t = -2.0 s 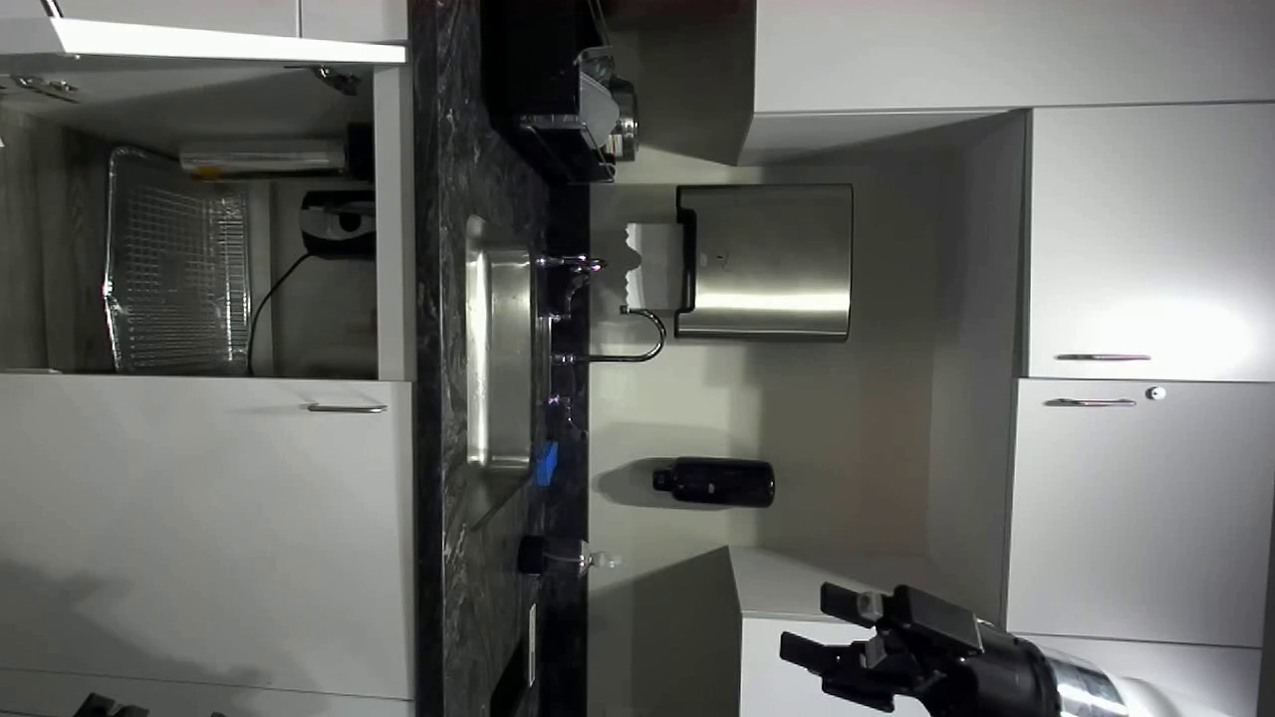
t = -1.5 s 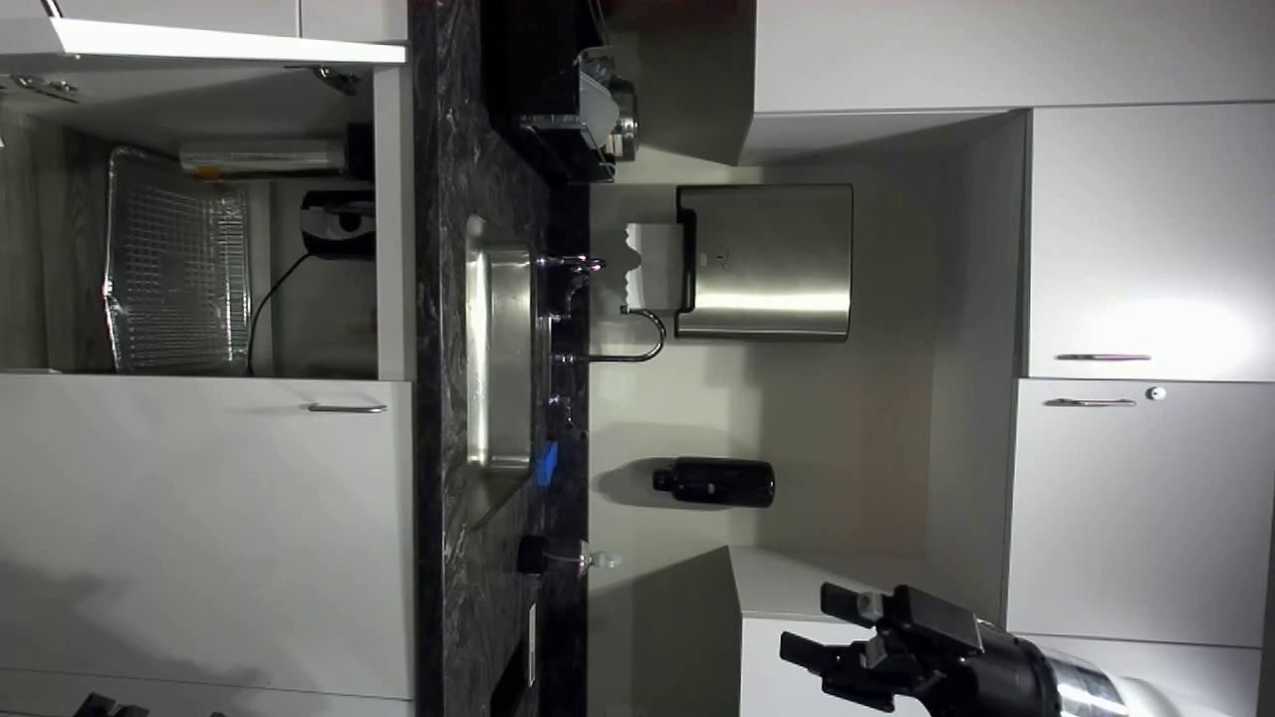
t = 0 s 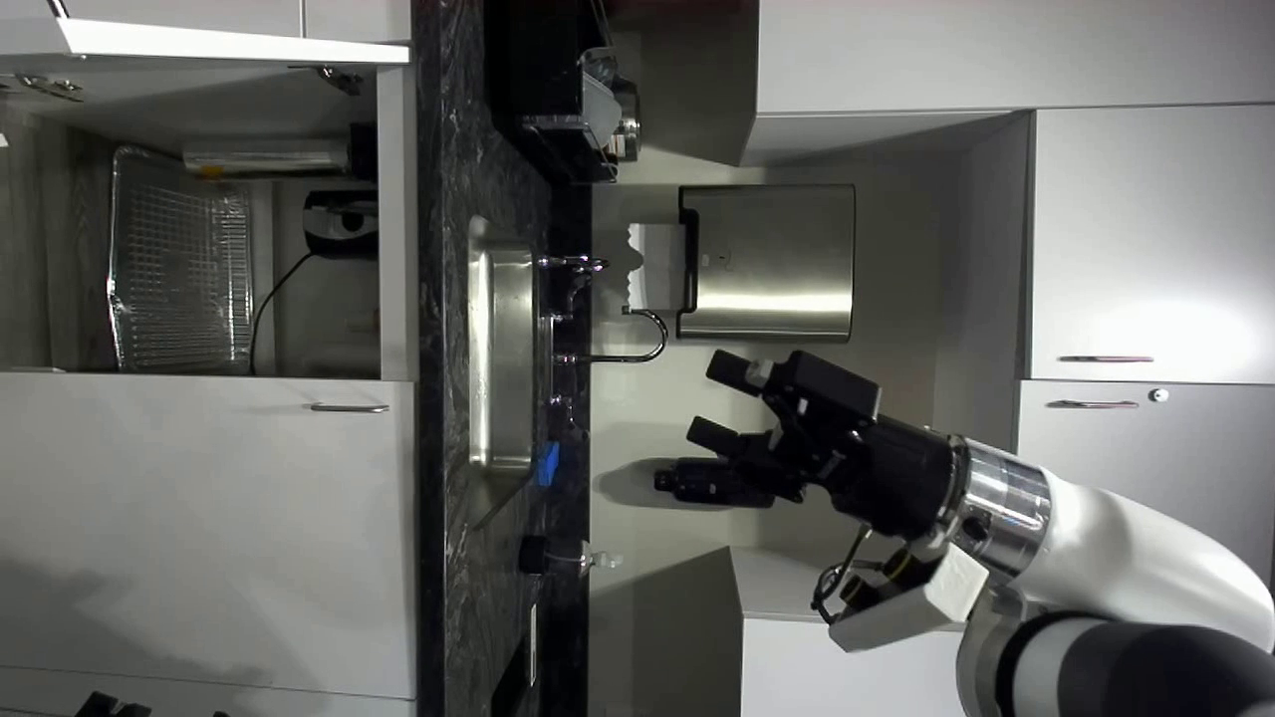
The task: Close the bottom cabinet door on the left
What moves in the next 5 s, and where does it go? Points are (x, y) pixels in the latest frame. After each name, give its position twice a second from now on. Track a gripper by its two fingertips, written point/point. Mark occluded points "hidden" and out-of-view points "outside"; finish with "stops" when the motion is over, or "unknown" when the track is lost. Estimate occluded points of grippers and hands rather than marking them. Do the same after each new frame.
gripper: (691, 421)/(709, 361) (641, 374)/(647, 304) (636, 371)/(640, 302) (565, 272)/(548, 192) (452, 162)/(417, 57) (356, 149)/(309, 32) (352, 151)/(303, 31) (275, 94)/outside (228, 38)/outside outside outside

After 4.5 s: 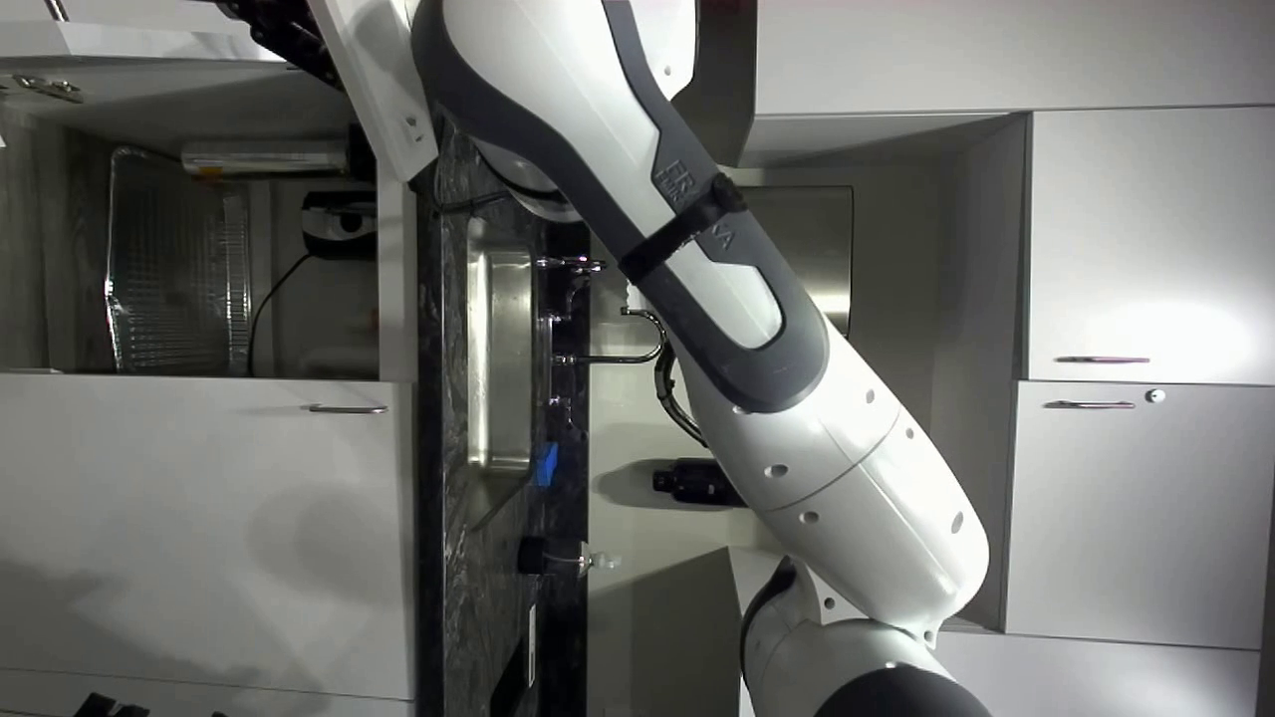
white cabinet door with metal handle: (149, 38) (149, 38) (148, 42) (140, 66) (135, 116) (147, 169) (163, 195) (176, 208) (180, 210) stops
gripper: outside outside (142, 11)/(140, 9) (150, 33)/(149, 31) (188, 105)/(187, 103) (232, 189)/(232, 188) (272, 249)/(271, 248) (310, 308)/(310, 307) (327, 328)/(327, 327) (320, 312)/(320, 311) (334, 318)/(334, 317)

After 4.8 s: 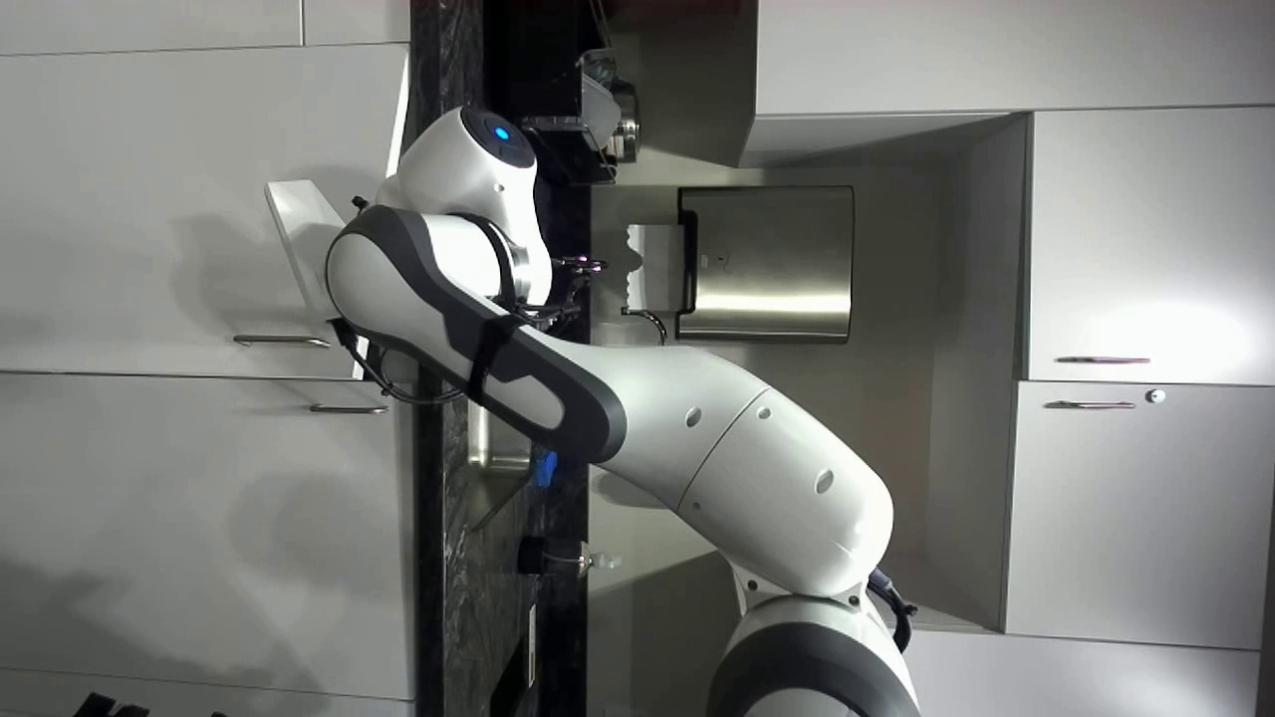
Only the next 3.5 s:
gripper: (328, 315)/(328, 314) (343, 323)/(343, 322) (372, 327)/(372, 326) (393, 330)/(393, 329) (387, 310)/(386, 309) (300, 236)/(299, 235) (269, 197)/(268, 196) (292, 230)/(273, 190)

